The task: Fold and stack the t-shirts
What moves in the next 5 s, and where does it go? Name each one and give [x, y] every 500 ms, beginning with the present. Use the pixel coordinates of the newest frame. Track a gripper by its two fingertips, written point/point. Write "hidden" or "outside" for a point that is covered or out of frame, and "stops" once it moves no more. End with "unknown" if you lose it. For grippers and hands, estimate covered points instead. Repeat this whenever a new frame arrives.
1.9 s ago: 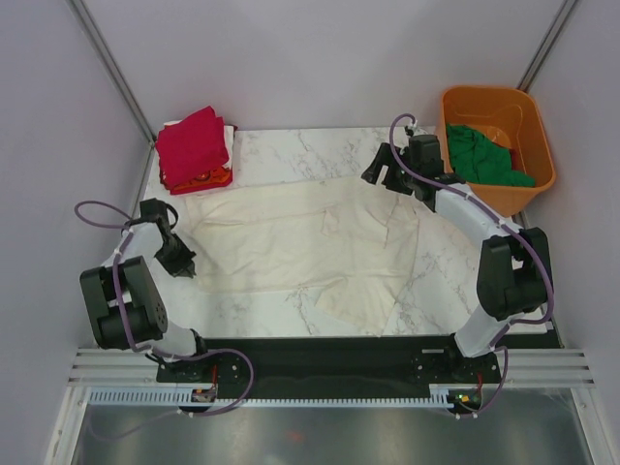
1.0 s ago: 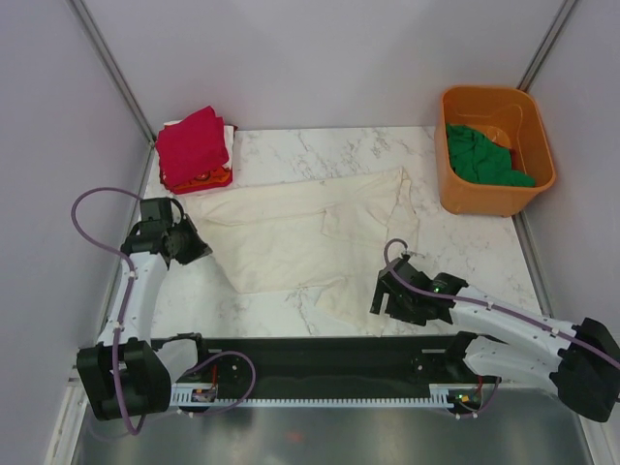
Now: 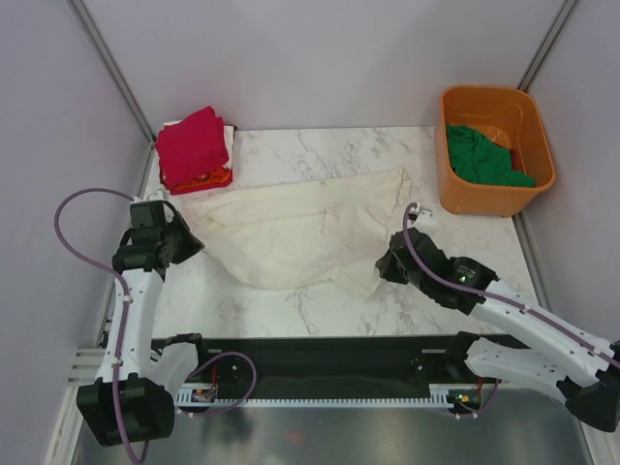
cream t-shirt: [310, 232] [303, 218] [304, 208] [306, 205] [304, 201] [298, 201] [298, 201] [298, 202] [298, 203] [296, 207] [296, 199]
robot's left gripper: [201, 245]/[201, 245] [196, 211]/[196, 211] [197, 200]/[197, 200] [185, 182]/[185, 182] [198, 195]/[198, 195] [185, 216]/[201, 206] [173, 229]/[196, 212] [188, 232]/[200, 222] [195, 231]/[195, 231] [212, 250]/[212, 250] [272, 283]/[273, 282]
robot's right gripper: [377, 264]/[377, 264] [380, 188]/[380, 188] [353, 155]/[353, 155] [348, 135]/[348, 135] [347, 148]/[347, 148] [356, 185]/[382, 191] [366, 202]/[395, 210] [372, 210]/[395, 222] [375, 200]/[393, 215] [365, 176]/[365, 176] [325, 133]/[340, 142]

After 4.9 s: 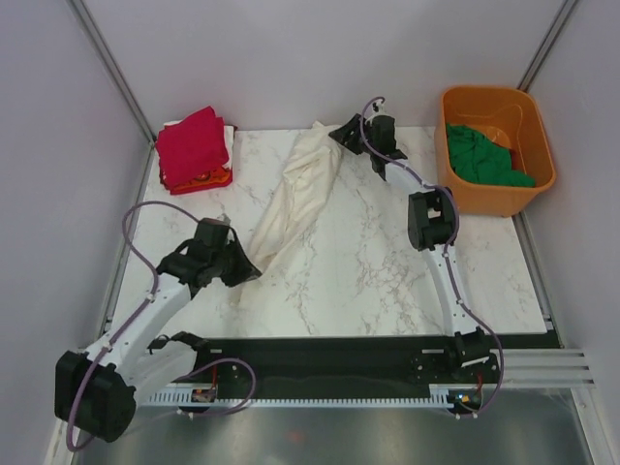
cream t-shirt: [295, 197] [297, 219] [297, 225] [299, 226] [310, 233] [311, 233] [312, 234] [314, 234] [318, 235] stops
robot's left gripper: [259, 273]/[259, 273] [306, 280]/[336, 273] [260, 245]/[287, 239] [248, 259]/[275, 253] [248, 279]/[266, 276] [270, 291]/[286, 290] [288, 300]/[288, 300] [335, 274]/[335, 274] [343, 289]/[343, 289] [293, 330]/[295, 329] [282, 316]/[310, 310]
robot's right gripper: [330, 135]/[339, 140] [340, 128]/[358, 137] [305, 255]/[320, 256] [298, 278]/[307, 278] [331, 283]/[332, 283] [326, 278]/[352, 276] [346, 270]/[373, 269] [367, 243]/[395, 246] [371, 248]/[399, 250] [357, 256]/[384, 255] [346, 302]/[370, 298]

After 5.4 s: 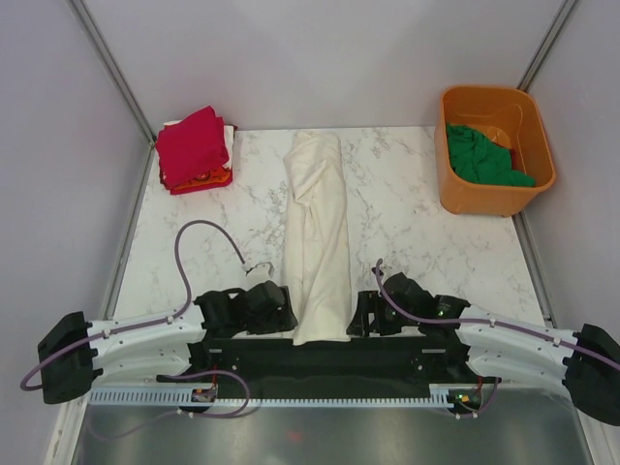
cream t-shirt: [318, 237] [318, 238] [318, 240] [316, 235] [314, 222] [313, 215] [312, 214] [312, 214] [312, 214] [312, 215] [312, 225]
robot's left gripper: [272, 324]/[296, 321] [281, 323]/[298, 320] [297, 324]/[297, 324] [299, 337]/[299, 337] [295, 275]/[295, 275] [290, 235]/[290, 235] [275, 213]/[302, 205] [262, 207]/[289, 197] [263, 276]/[286, 268] [283, 272]/[289, 269] [289, 278]/[289, 278]
robot's right gripper: [347, 332]/[367, 330] [341, 333]/[346, 333] [345, 331]/[345, 331] [352, 326]/[352, 326] [347, 260]/[347, 260] [343, 227]/[343, 227] [325, 202]/[352, 201] [343, 194]/[372, 195] [337, 262]/[358, 266] [339, 271]/[342, 271] [343, 274]/[343, 274]

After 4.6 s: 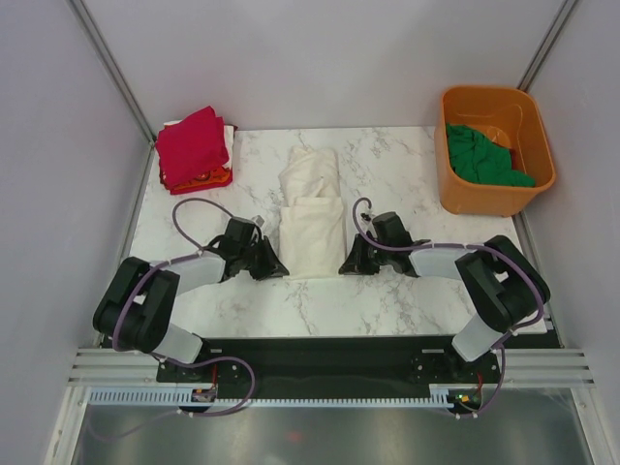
cream t-shirt: [312, 215] [313, 229] [313, 239] [312, 227] [311, 225] [306, 211] [306, 210] [306, 210] [305, 205] stops
robot's left gripper: [287, 273]/[287, 272] [289, 281]/[289, 281] [280, 282]/[280, 282] [290, 241]/[290, 241] [290, 210]/[290, 210] [274, 185]/[297, 175] [269, 160]/[292, 151] [291, 195]/[308, 189] [287, 194]/[303, 188] [283, 191]/[300, 185] [269, 180]/[292, 173]
robot's right gripper: [340, 271]/[341, 271] [343, 274]/[343, 274] [345, 280]/[345, 280] [340, 234]/[340, 234] [335, 206]/[335, 206] [323, 173]/[348, 177] [329, 163]/[339, 166] [321, 200]/[322, 201] [327, 181]/[330, 183] [336, 164]/[338, 166] [322, 163]/[324, 164]

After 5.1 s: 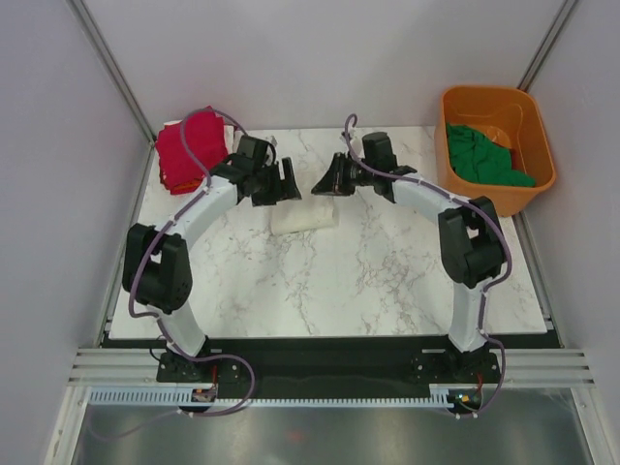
robot's left gripper: [275, 202]/[299, 197] [271, 238]/[294, 233] [278, 212]/[293, 208] [279, 195]/[294, 191] [283, 201]/[300, 197] [293, 221]/[306, 216] [291, 219]/[306, 214] [266, 190]/[280, 182] [260, 213]/[274, 204] [267, 206]/[280, 197] [279, 202]/[293, 195]
robot's right gripper: [314, 191]/[316, 191] [325, 217]/[326, 218] [333, 224]/[335, 225] [334, 226]/[336, 227] [341, 202]/[341, 202] [317, 218]/[317, 218] [337, 217]/[337, 217] [346, 197]/[359, 201] [343, 209]/[357, 213] [344, 206]/[358, 210] [344, 204]/[358, 207]

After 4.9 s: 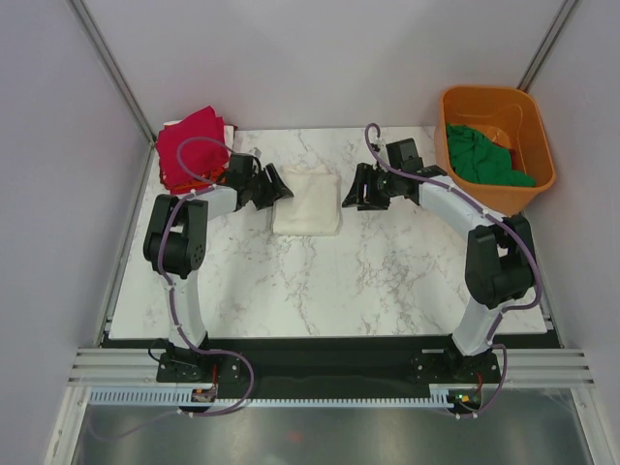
cream t-shirt: [306, 202] [309, 204] [310, 209] [300, 194] [284, 162] [268, 130] [214, 111] [200, 112] [194, 133] stops
robot's left gripper: [279, 203]/[293, 195] [289, 204]/[289, 204] [291, 207]/[291, 207] [280, 168]/[280, 168] [258, 133]/[258, 133] [257, 113]/[257, 113] [194, 96]/[194, 96] [184, 99]/[184, 99] [167, 137]/[170, 131] [151, 168]/[165, 145] [160, 178]/[181, 155]

